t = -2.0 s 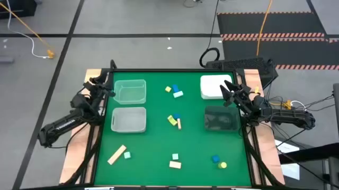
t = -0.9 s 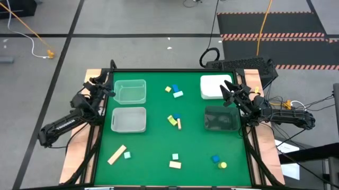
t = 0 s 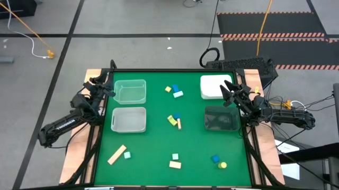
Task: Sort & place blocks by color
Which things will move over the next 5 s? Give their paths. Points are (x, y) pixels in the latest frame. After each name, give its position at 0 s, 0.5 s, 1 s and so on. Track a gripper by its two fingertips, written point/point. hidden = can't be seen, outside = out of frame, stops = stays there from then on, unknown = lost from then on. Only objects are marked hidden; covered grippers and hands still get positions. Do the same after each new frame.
robot's right gripper: (220, 87)/(224, 82) (220, 87)/(224, 82) (227, 82)/(229, 79) (225, 82)/(225, 78) (210, 77)/(214, 71) (193, 75)/(198, 68) (182, 82)/(185, 76) (175, 90)/(177, 83) (176, 96)/(177, 89) stops

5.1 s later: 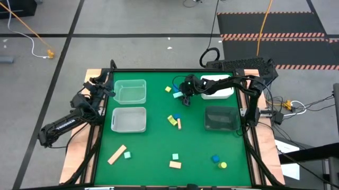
mint rectangular block: (178, 94) (176, 95) (180, 94) (192, 84) (204, 73) hidden hidden hidden hidden hidden hidden
robot's left gripper: (108, 70)/(113, 74) (108, 70)/(113, 74) (108, 70)/(113, 74) (108, 70)/(113, 74) (108, 70)/(113, 74) (108, 70)/(113, 74) (108, 70)/(113, 74) (107, 70)/(112, 74) (107, 70)/(110, 73) (108, 71)/(109, 74) (125, 72)/(127, 77)
robot's right gripper: (177, 97)/(179, 90) (178, 99)/(178, 95) (180, 95)/(181, 92) (188, 79)/(190, 76) (203, 77)/(206, 74) (213, 84)/(217, 82) (217, 85)/(221, 84) (215, 90)/(219, 89) (209, 86)/(216, 85) (205, 82)/(211, 81) (205, 83)/(211, 81)

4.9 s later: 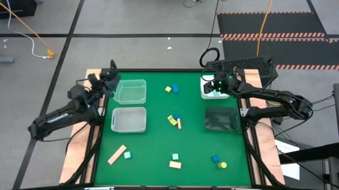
long wooden block: (117, 155) (117, 155) (117, 155) (117, 155) (117, 155) (117, 155) (117, 155) (124, 149) (130, 144) (142, 112) (147, 87)
robot's left gripper: (120, 71)/(122, 76) (139, 92)/(140, 97) (138, 136)/(139, 140) (115, 154)/(120, 159) (112, 155)/(118, 161) (112, 151)/(119, 157) (114, 151)/(121, 156) (117, 153)/(120, 155) (131, 141)/(134, 142) (143, 107)/(146, 108) (148, 80)/(151, 82)
robot's right gripper: (205, 82)/(211, 81) (204, 84)/(209, 82) (202, 84)/(208, 82) (202, 84)/(207, 81) (201, 84)/(207, 80) (201, 83)/(206, 79) (201, 83)/(206, 79) (201, 83)/(206, 79) (201, 83)/(206, 79) (193, 80)/(197, 76) (193, 77)/(195, 73)

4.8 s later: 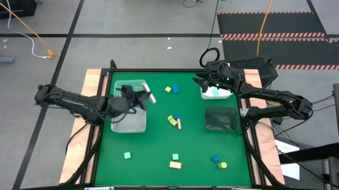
long wooden block: (149, 93) (145, 79) (137, 73) hidden (128, 93) stops
robot's left gripper: (148, 90)/(151, 91) (146, 73)/(150, 75) (136, 69)/(140, 70) (121, 81)/(126, 82) (123, 88)/(128, 88) (133, 87)/(139, 88) (151, 104)/(153, 109) (134, 134)/(135, 140) (129, 151)/(126, 159) (128, 151)/(127, 159) (127, 155)/(127, 159)

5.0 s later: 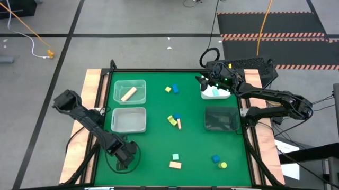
mint cube: hidden (143, 150) (154, 116) (163, 84) (176, 74) (178, 73) (179, 76) (180, 79) (180, 79) (181, 78) (188, 75)
robot's left gripper: (127, 155)/(127, 159) (140, 154)/(140, 158) (154, 112)/(156, 117) (162, 77)/(165, 82) (176, 70)/(179, 75) (176, 70)/(179, 75) (179, 74)/(181, 80) (180, 76)/(182, 81) (180, 76)/(182, 81) (179, 74)/(181, 80) (172, 65)/(177, 73)
robot's right gripper: (195, 75)/(199, 72) (195, 75)/(199, 71) (192, 82)/(192, 80) (194, 78)/(192, 76) (186, 75)/(185, 76) (186, 72)/(184, 73) (186, 73)/(183, 75) (182, 76)/(179, 77) (180, 76)/(179, 77) (181, 76)/(180, 77) (187, 69)/(186, 70)

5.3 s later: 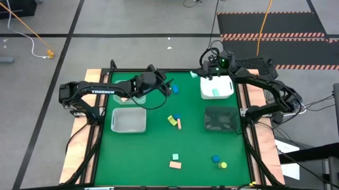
mint cube: (194, 74) (205, 75) hidden (204, 92) stops
yellow cube: (168, 89) (168, 89) hidden hidden hidden hidden hidden hidden (169, 81) (168, 85) (170, 88)
robot's left gripper: (168, 71)/(173, 78) (161, 74)/(166, 76) (165, 81)/(169, 84) (166, 83)/(172, 87) (166, 84)/(172, 87) (166, 86)/(171, 90) (165, 87)/(170, 91) (165, 86)/(168, 89) (168, 77)/(171, 79) (168, 83)/(171, 86) (170, 85)/(172, 90)
robot's right gripper: (193, 70)/(194, 72) (211, 78)/(214, 78) (213, 81)/(219, 81) (211, 78)/(218, 77) (210, 77)/(217, 76) (209, 75)/(216, 74) (209, 75)/(216, 74) (209, 75)/(216, 74) (206, 71)/(212, 71) (200, 61)/(202, 62) (193, 76)/(191, 76)

